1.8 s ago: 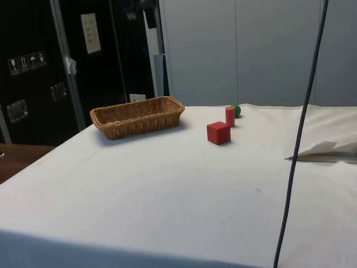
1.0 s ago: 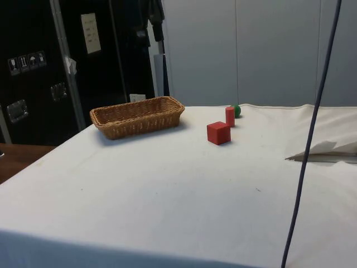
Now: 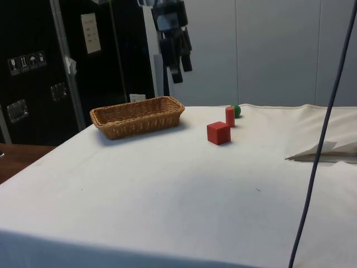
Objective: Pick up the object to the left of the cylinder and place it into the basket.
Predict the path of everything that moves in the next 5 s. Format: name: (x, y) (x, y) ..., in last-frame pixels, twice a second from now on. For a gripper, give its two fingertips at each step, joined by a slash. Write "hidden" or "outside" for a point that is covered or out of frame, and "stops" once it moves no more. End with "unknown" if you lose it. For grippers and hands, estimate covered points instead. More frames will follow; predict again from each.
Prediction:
red cube: (219, 133) (219, 133) (219, 133) (219, 133) (219, 133) (219, 133) (219, 133) (219, 133) (219, 133) (220, 132) (214, 126)
robot gripper: (178, 82)/(188, 70) (192, 91)/(201, 79) (204, 102)/(212, 88) (207, 113)/(216, 98) (210, 124)/(221, 107) (210, 133)/(223, 116) (203, 132)/(218, 115) (203, 130)/(220, 114) (208, 134)/(225, 117) (211, 136)/(225, 121) (206, 130)/(218, 117)

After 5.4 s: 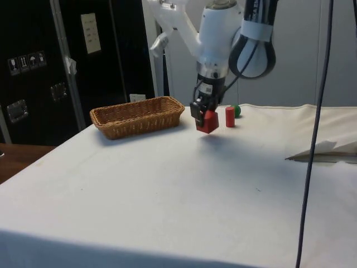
red cube: (207, 121) (193, 108) (185, 96) (176, 87) (165, 79) (155, 75) (148, 82) (142, 91) (142, 99) (147, 106) (148, 109)
robot gripper: (199, 125)/(211, 112) (186, 111)/(198, 98) (178, 100)/(190, 87) (168, 90)/(182, 77) (157, 82)/(171, 70) (147, 78)/(161, 66) (140, 85)/(155, 73) (134, 95)/(150, 83) (133, 104)/(149, 92) (139, 110)/(154, 99) (139, 113)/(158, 103)

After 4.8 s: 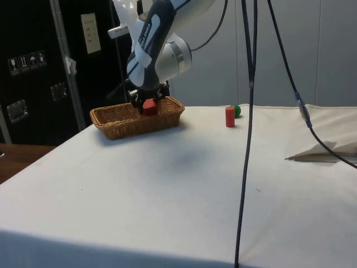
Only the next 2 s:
robot gripper: (141, 113)/(157, 102) (137, 113)/(160, 103) (132, 104)/(157, 94) (126, 88)/(152, 79) (122, 76)/(148, 66)

